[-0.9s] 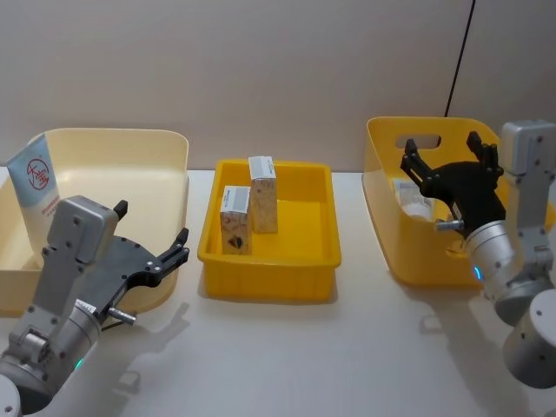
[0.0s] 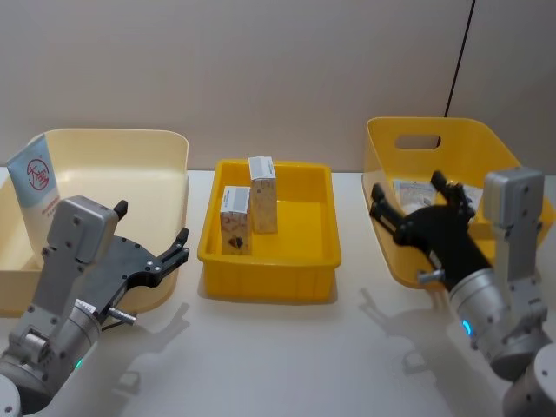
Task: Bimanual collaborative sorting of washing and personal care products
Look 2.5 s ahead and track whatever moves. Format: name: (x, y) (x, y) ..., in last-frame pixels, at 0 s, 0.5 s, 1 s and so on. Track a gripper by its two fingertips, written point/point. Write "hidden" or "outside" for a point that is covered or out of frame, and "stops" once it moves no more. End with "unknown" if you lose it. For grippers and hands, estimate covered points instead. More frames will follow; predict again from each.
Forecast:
robot's right gripper: (376, 188)/(434, 174) (346, 239)/(402, 222) stops

